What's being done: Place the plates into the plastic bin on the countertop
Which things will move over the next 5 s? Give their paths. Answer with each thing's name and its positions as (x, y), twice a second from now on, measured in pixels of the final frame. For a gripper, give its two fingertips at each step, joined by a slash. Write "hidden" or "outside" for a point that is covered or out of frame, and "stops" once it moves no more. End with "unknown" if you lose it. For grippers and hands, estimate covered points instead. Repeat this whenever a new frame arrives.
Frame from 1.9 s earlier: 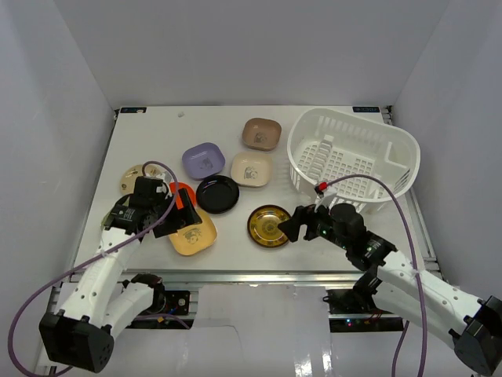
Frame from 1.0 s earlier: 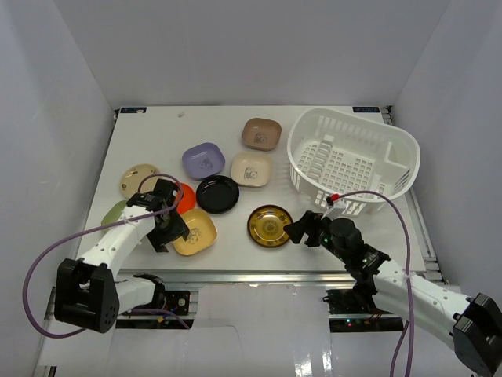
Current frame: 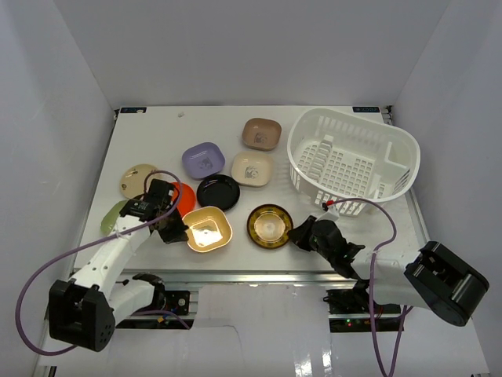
dark gold patterned round plate: (270, 226) (293, 168) (324, 153) (343, 180) (343, 187) (342, 188) (341, 188) (341, 188) (345, 189) stops
yellow square plate: (207, 229) (216, 195) (249, 159) (314, 135) (345, 174) (343, 185) (342, 187) (342, 187) (346, 187) stops
black round plate: (217, 194) (217, 194) (217, 194) (217, 194) (217, 194) (217, 194) (217, 194) (217, 194) (222, 205) (216, 200) (286, 147)
orange round plate: (174, 202) (174, 202) (174, 202) (174, 202) (174, 202) (174, 202) (174, 202) (174, 202) (174, 202) (180, 202) (188, 191)
robot's left gripper: (187, 238)/(187, 238) (189, 208)/(189, 208) (217, 169)/(217, 169) (292, 143)/(292, 143) (324, 171)/(326, 171) (273, 142)/(293, 141) (174, 220)/(189, 207) (164, 230)/(174, 213) (167, 223)/(175, 208) (170, 220)/(172, 217) (172, 210)/(172, 210)
robot's right gripper: (289, 232)/(289, 233) (292, 207)/(292, 207) (375, 141)/(375, 141) (360, 163)/(378, 175) (393, 142)/(405, 149) (359, 147)/(373, 151) (258, 195)/(272, 193) (237, 206)/(251, 209) (237, 197)/(237, 198) (239, 210)/(239, 210) (297, 139)/(297, 139)

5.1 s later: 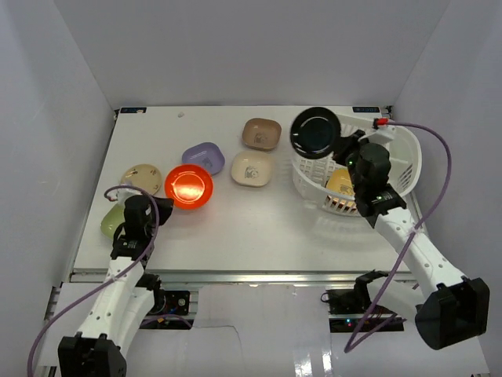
black round plate: (315, 133) (341, 173) (347, 182) (343, 185) (342, 185) (342, 185) (342, 185) (342, 185) hidden (342, 185) (342, 185)
orange round plate: (188, 186) (260, 151) (330, 157) (346, 178) (343, 184) stops
cream square plate: (252, 169) (252, 169) (252, 169) (252, 169) (252, 169) (252, 169) (252, 169) (257, 157) (270, 128) (349, 176) (345, 184)
purple square plate: (203, 160) (203, 160) (203, 160) (203, 160) (203, 160) (203, 160) (203, 160) (202, 159) (200, 156) (241, 136) (290, 130)
robot's left gripper: (172, 200)/(172, 200) (227, 152)/(227, 152) (315, 148)/(315, 148) (308, 156)/(328, 155) (191, 162)/(205, 151) (181, 169)/(194, 159) (186, 170)/(195, 165) (189, 170)/(189, 170) (184, 167)/(184, 167) (216, 144)/(216, 144) (265, 135)/(265, 135)
robot's right gripper: (336, 139)/(336, 139) (353, 170)/(371, 184) (409, 133)/(426, 146) (383, 135)/(400, 142) (271, 162)/(285, 155) (234, 184)/(245, 171) (236, 188)/(243, 179) (236, 184)/(236, 184) (241, 149)/(241, 149) (329, 165)/(331, 164) (350, 140)/(369, 143)

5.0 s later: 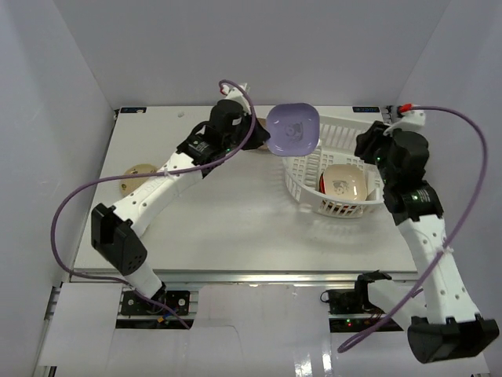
purple square plate: (293, 130) (351, 165) (347, 179) (346, 184) stops
brown square plate: (261, 134) (261, 134) (261, 134) (261, 135) (261, 137) (248, 129) (168, 100) (154, 138) (154, 145) (161, 139) (178, 125)
green square plate: hidden (125, 222) (125, 222) (125, 222) (125, 222) (125, 222) (125, 222) (125, 222) (125, 222) (161, 198) (223, 154)
robot's left gripper: (269, 135)/(269, 135) (328, 164)/(328, 164) (304, 143)/(326, 144) (229, 125)/(243, 119) (243, 144)/(246, 143) (228, 136)/(228, 136) (134, 114)/(134, 114) (133, 154)/(133, 154) (130, 159)/(130, 159) (134, 155)/(134, 155) (154, 134)/(154, 134)
robot's right gripper: (359, 136)/(371, 138) (374, 123)/(378, 123) (357, 132)/(364, 131) (326, 141)/(333, 139) (280, 161)/(286, 157) (247, 191)/(255, 182) (195, 246)/(206, 236) (134, 223)/(154, 213) (144, 213)/(156, 212) (167, 227)/(167, 227) (247, 155)/(247, 155)

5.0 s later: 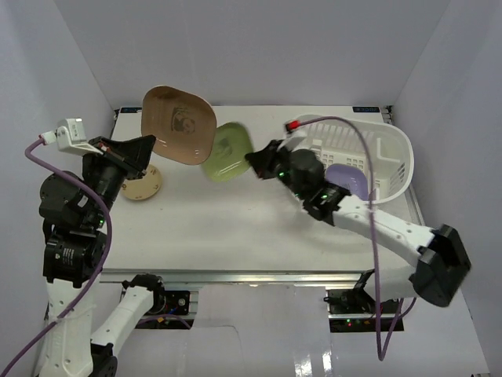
brown square plate: (179, 125) (243, 130) (311, 134) (351, 187) (351, 192) stops
green square plate: (226, 152) (340, 169) (347, 188) stops
beige round plate: (140, 181) hidden (140, 181) (140, 181) (140, 181) (141, 181) (141, 181) (179, 148) (262, 157) (360, 183) (353, 190)
robot's left gripper: (154, 134)/(154, 134) (213, 135)/(213, 135) (283, 136)/(283, 136) (316, 166)/(336, 172) (181, 137)/(202, 129) (138, 201)/(146, 182) (139, 199)/(140, 194) (145, 181)/(145, 181) (264, 135)/(264, 135) (338, 176)/(339, 176) (305, 144)/(330, 149)
robot's right gripper: (248, 155)/(248, 155) (359, 181)/(359, 181) (372, 158)/(383, 165) (400, 126)/(407, 129) (346, 137)/(354, 138) (253, 183)/(261, 177) (248, 186)/(256, 179) (242, 192)/(259, 180) (307, 147)/(330, 141) (360, 146)/(382, 146) (346, 151)/(374, 150)

